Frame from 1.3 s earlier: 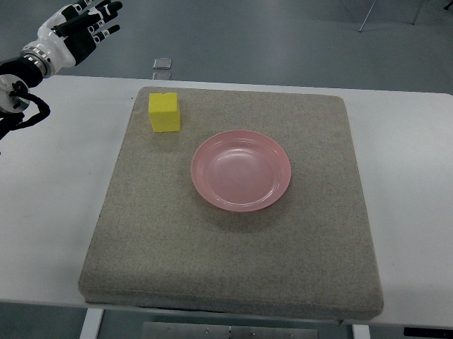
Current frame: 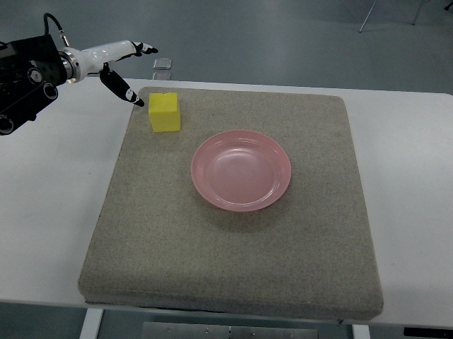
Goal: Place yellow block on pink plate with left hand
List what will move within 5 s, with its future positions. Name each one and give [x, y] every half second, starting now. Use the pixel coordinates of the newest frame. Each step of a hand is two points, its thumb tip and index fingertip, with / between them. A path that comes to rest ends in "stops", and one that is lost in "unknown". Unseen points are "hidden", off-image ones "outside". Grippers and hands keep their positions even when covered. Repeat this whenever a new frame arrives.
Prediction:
yellow block: [164, 112] [164, 112] [164, 112] [166, 102] [167, 91] [217, 129] [236, 164] [238, 165] stops
black and white robot hand: [143, 105]/[157, 51] [157, 129]/[178, 84] [162, 131]/[182, 88] [164, 119]/[178, 79] [166, 106]/[174, 69] [210, 145]/[231, 106] [227, 178]/[253, 146] [231, 155]/[258, 108] [222, 104]/[237, 48] [149, 44]/[157, 7] [120, 51]/[135, 23]

